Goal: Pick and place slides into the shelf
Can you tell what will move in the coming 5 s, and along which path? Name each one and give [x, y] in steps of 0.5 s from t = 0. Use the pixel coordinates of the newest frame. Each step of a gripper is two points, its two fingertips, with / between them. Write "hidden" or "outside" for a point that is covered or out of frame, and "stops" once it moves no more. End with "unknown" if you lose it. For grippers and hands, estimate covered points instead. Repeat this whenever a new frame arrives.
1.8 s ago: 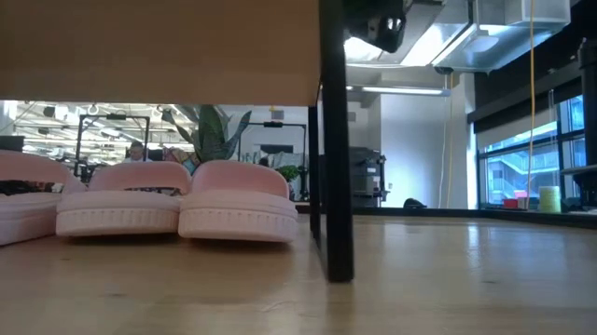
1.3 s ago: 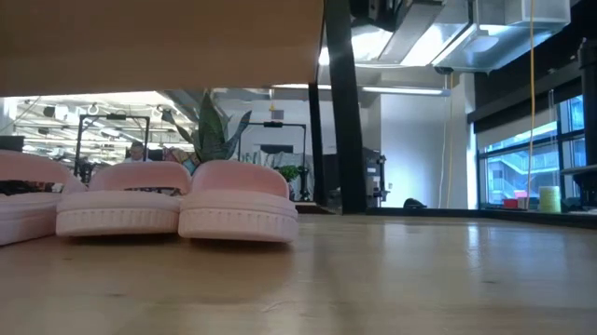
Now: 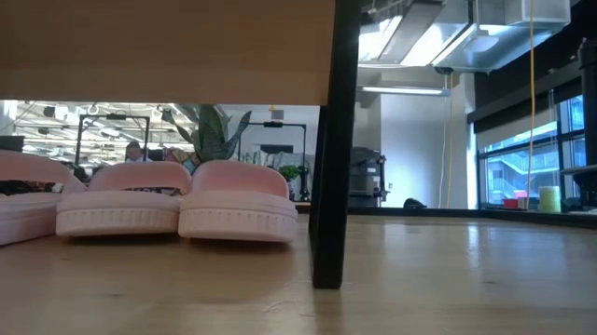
black robot gripper: outside outside outside [252, 42]/[280, 42] [229, 79]/[259, 79] [216, 114]/[242, 122] [227, 144]/[247, 145] [235, 169]/[251, 164] [233, 174]/[248, 172] [230, 179]/[245, 179] [229, 176]/[244, 176]

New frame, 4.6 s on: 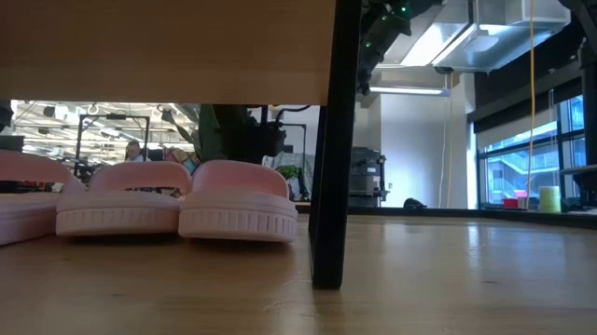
black robot gripper: [229, 181]/[244, 181] [229, 174]/[244, 174] [230, 139]/[247, 139] [233, 97]/[251, 97] [237, 59]/[256, 59] outside outside outside outside outside outside

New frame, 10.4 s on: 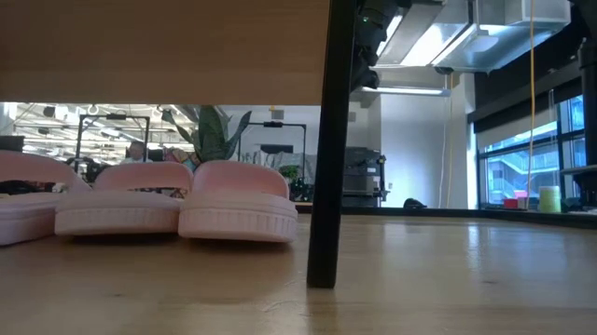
black robot gripper: outside outside outside outside outside outside outside [159, 42]/[175, 42] [157, 81]/[172, 81] [157, 132]/[169, 133] [156, 166]/[167, 167]

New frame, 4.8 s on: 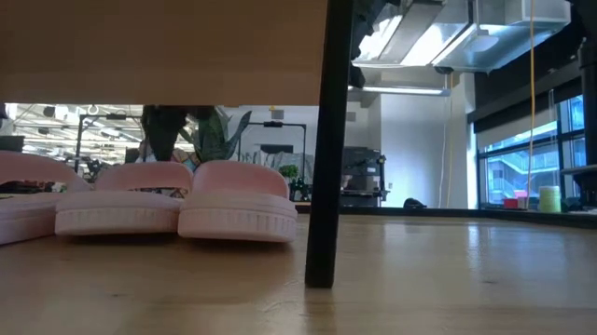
pink slide sandal: [238, 202] [238, 202] [238, 202] [238, 202] [238, 202] [244, 203] [251, 203] stops
pink slide sandal: [126, 200] [126, 200] [126, 200] [126, 200] [126, 200] [124, 202] [116, 204] [102, 207] [91, 207] stops
pink slide sandal: [31, 198] [31, 198] [31, 198] [31, 198] [31, 198] [21, 195] stops
black robot gripper: [157, 163]/[167, 164] [156, 171]/[167, 173] [155, 180]/[168, 182] [154, 186]/[167, 188] [153, 188]/[166, 190] [155, 189]/[168, 191] [162, 189]/[175, 191] [168, 190]/[181, 192] [170, 188]/[183, 190] [191, 181]/[204, 182] [206, 184]/[219, 185]

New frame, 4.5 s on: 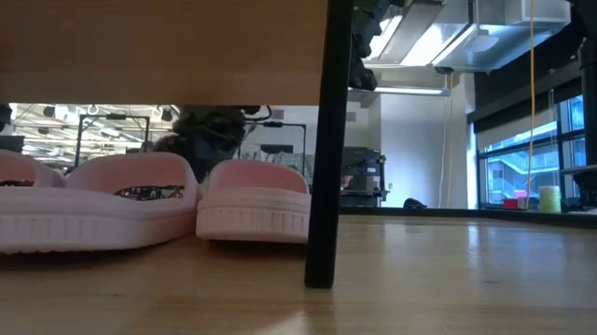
pink slide sandal: [256, 203] [253, 203] [251, 204] [240, 207] stops
black robot gripper: [191, 181]/[204, 182] [206, 184]/[219, 185] [220, 187]/[233, 188] [223, 189]/[236, 190] [208, 143]/[222, 144] [203, 93]/[218, 93] outside outside outside outside outside

